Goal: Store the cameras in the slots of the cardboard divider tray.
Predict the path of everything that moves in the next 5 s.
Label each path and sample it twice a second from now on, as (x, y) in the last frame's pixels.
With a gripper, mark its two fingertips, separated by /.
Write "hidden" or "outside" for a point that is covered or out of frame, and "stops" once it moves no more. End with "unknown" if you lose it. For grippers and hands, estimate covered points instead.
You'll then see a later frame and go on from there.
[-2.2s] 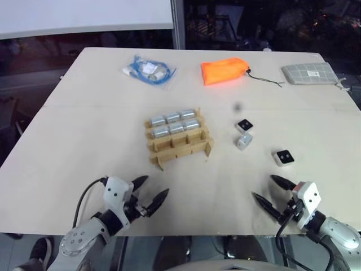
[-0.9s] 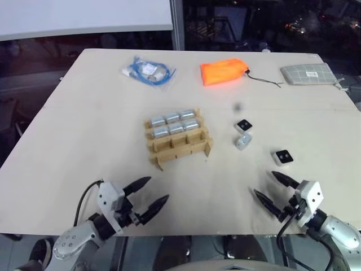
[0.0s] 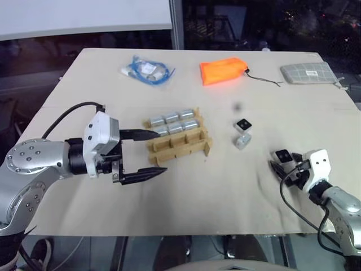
small silver and black camera: (283, 158) (260, 154) (230, 150) (201, 145) (195, 142) (182, 139) (158, 135) (158, 136) (159, 139) stops
left gripper: (161, 135)/(168, 168) (170, 137)/(178, 164) (183, 139)/(190, 158) (195, 142)/(202, 152) (189, 140)/(197, 147) (176, 136)/(185, 144) (155, 134)/(165, 141) (155, 134)/(161, 143) (157, 134)/(156, 145) (160, 128)/(157, 146) (165, 112)/(165, 139)
right gripper: (291, 153)/(270, 161) (263, 147)/(250, 160) (231, 140)/(225, 158) (199, 132)/(200, 156) (210, 130)/(207, 158) (222, 126)/(215, 159) (227, 121)/(222, 156) (225, 114)/(217, 148) (224, 110)/(214, 144) (224, 107)/(213, 141) (237, 112)/(223, 139)

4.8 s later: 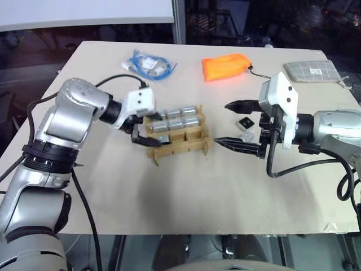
small silver and black camera: (162, 141) (159, 141) (159, 141) (158, 141) (157, 141) (156, 142) (155, 142) stops
small silver and black camera: (246, 139) (243, 139) (243, 139) (242, 139) (241, 138) (234, 136) (207, 123) (180, 132) (168, 129) (160, 136) (172, 135)
left gripper: (163, 119)/(162, 144) (168, 103)/(169, 132) (163, 116)/(167, 146) (158, 123)/(165, 154) (151, 134)/(161, 163) (147, 133)/(157, 162) (132, 125)/(140, 154) (123, 129)/(130, 158) (118, 130)/(126, 160) (116, 133)/(124, 161) (116, 133)/(124, 161)
right gripper: (225, 107)/(213, 140) (255, 119)/(237, 138) (254, 132)/(237, 147) (247, 129)/(242, 148) (239, 124)/(247, 148) (234, 130)/(237, 140) (208, 117)/(207, 130) (180, 126)/(179, 138) (169, 123)/(168, 136) (161, 129)/(160, 142) (172, 129)/(171, 141)

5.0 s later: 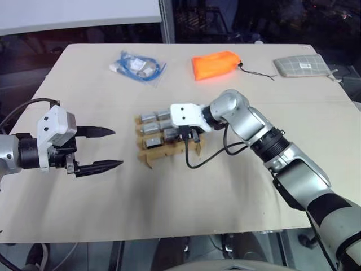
small silver and black camera: hidden hidden (240, 123) (240, 123) (241, 122) (235, 119) (202, 110) (194, 111) (193, 118) (191, 129) (192, 132)
left gripper: (116, 133)/(124, 161) (116, 130)/(124, 159) (125, 123)/(133, 152) (137, 119)/(144, 150) (138, 118)/(146, 148) (151, 110)/(160, 135) (185, 102)/(197, 109) (190, 105)/(200, 109) (190, 111)/(199, 118) (191, 121)/(197, 134) (194, 124)/(193, 137)
right gripper: (172, 129)/(171, 141) (174, 125)/(177, 147) (201, 98)/(197, 123) (248, 115)/(234, 130) (249, 117)/(236, 126) (241, 114)/(231, 125) (205, 102)/(198, 122) (199, 99)/(191, 123) (217, 102)/(208, 131) (239, 108)/(231, 140) (237, 108)/(228, 140)

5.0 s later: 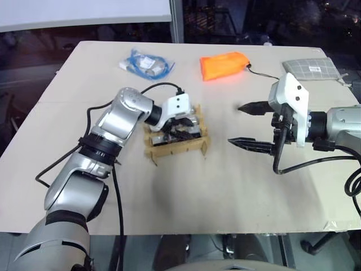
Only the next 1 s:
left gripper: (194, 124)/(193, 137) (189, 107)/(196, 131) (126, 160)/(144, 177)
right gripper: (237, 108)/(228, 140) (245, 120)/(234, 148) (285, 151)/(267, 169)

